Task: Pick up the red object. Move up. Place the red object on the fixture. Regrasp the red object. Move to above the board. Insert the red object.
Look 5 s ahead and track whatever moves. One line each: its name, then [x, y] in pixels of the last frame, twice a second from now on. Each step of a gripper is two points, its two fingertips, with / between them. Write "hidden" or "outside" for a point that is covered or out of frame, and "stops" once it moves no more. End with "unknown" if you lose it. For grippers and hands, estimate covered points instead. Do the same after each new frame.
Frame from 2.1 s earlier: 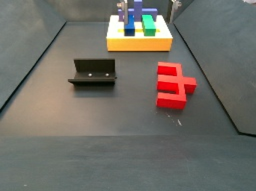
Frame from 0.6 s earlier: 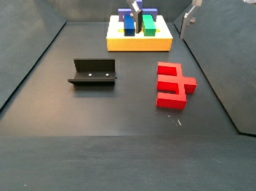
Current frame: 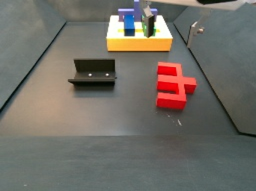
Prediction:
gripper: [151, 35]/[187, 45] [159, 35]/[192, 48] [165, 35]/[193, 50] [180, 39]/[201, 57] [190, 46]/[201, 66] [194, 52]/[199, 72] [195, 56]/[200, 76] [192, 65]/[196, 84] [189, 71]/[192, 90] [188, 76]/[192, 95] [186, 78]/[189, 96]

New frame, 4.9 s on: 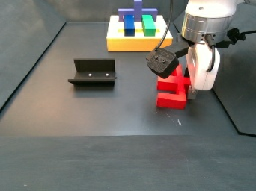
red three-pronged block: [174, 85] [174, 85] [172, 83] [170, 81] [171, 76] [169, 69] [164, 64] [155, 62] [144, 60] [133, 59] [124, 54]
gripper: [187, 78]/[190, 96] [186, 82]/[187, 90] [184, 80]/[185, 88] [182, 79]/[183, 87] [182, 76]/[183, 84] [188, 61]/[189, 69] [179, 60]/[180, 67] [167, 59]/[169, 66] [154, 57]/[158, 64] [142, 51]/[148, 57] [133, 45]/[140, 51]

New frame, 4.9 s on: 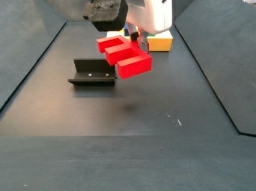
red three-pronged block: [126, 55] [118, 52] [111, 51] [108, 49] [105, 47] [102, 46] [98, 45] [96, 45] [95, 48] [93, 50] [93, 55]
gripper: [135, 46]/[142, 52] [125, 43]/[134, 48] [117, 41]/[127, 47] [116, 38]/[126, 45] [110, 35]/[121, 41] [104, 32]/[116, 36] [100, 31]/[111, 36] [96, 29]/[109, 33] [91, 29]/[104, 30] [85, 36]/[99, 36] [84, 40]/[98, 39]

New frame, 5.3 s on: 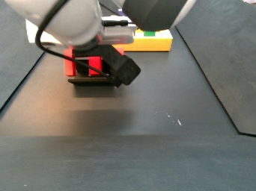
red three-pronged block: [95, 58] [96, 65] stops
gripper: [86, 44]/[100, 43] [83, 50]/[107, 49] [79, 46]/[108, 45] [76, 38]/[106, 35] [75, 37]/[105, 31] [76, 38]/[105, 30] [72, 37]/[103, 30] [70, 37]/[102, 31] [75, 33]/[106, 29] [77, 47]/[107, 43] [80, 52]/[108, 48]

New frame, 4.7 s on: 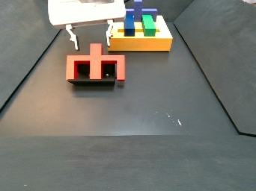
red three-pronged block: [96, 65] [96, 65] [96, 65] [96, 65] [96, 65] [96, 65] [96, 65] [96, 65] [97, 63] [97, 56] [95, 44]
gripper: [78, 49]/[107, 46] [80, 53]/[108, 49] [81, 55]/[109, 52] [79, 55]/[108, 53] [79, 55]/[108, 53] [83, 56]/[111, 54] [85, 56]/[113, 54] [85, 56]/[113, 54] [92, 55]/[104, 54] [92, 54]/[105, 53] [94, 54]/[106, 53]

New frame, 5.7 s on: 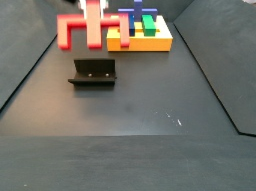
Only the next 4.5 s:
red three-pronged block: [93, 27] hidden hidden hidden hidden hidden hidden hidden [138, 2] [139, 8]
gripper: [86, 22]/[102, 22] outside outside outside outside outside outside outside outside outside

